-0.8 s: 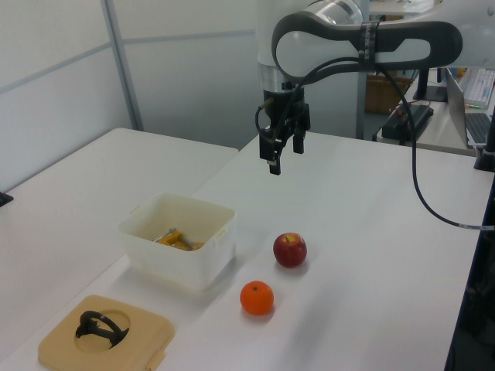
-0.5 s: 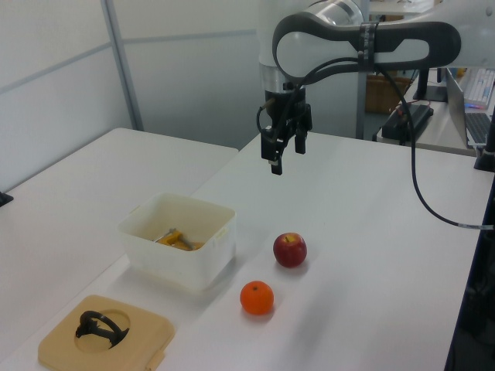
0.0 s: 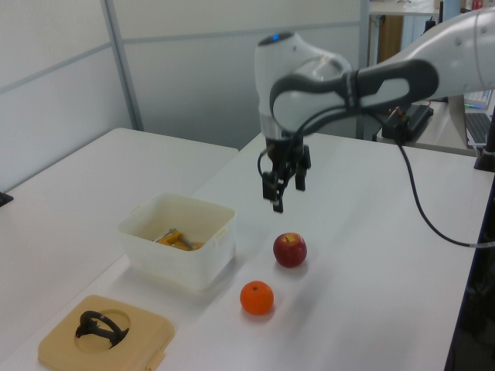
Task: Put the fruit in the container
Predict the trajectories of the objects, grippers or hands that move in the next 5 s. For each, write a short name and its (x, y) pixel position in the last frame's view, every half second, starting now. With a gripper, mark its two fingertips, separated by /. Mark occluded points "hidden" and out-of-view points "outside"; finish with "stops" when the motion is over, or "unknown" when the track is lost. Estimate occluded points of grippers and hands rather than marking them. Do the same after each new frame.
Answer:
red apple: (290, 250) (290, 250) (292, 246) (278, 217) (232, 194) (210, 215) (208, 239) stops
orange: (257, 298) (257, 298) (257, 298) (257, 298) (257, 298) (257, 298) (257, 298) (256, 299) (255, 300) (240, 258) (209, 218)
gripper: (300, 190)/(279, 210) (305, 223)/(287, 245) (306, 236)/(291, 256) (295, 214)/(280, 232) (257, 169)/(240, 187) (217, 200)/(201, 219) (232, 214)/(215, 239) (263, 268)/(250, 296) (268, 291)/(258, 317) (252, 262)/(241, 284) (225, 205)/(211, 224)

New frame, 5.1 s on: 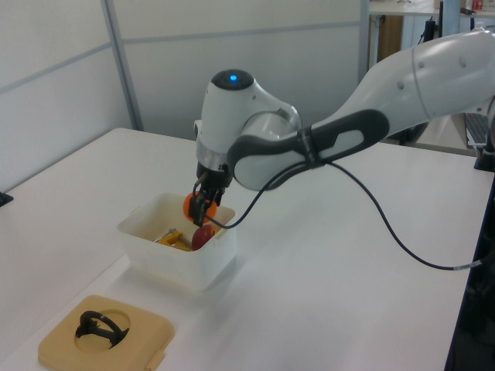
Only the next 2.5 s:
gripper: (216, 204)/(200, 223) (210, 208)/(190, 230) (260, 190)/(237, 212) (306, 159)/(283, 180) stops

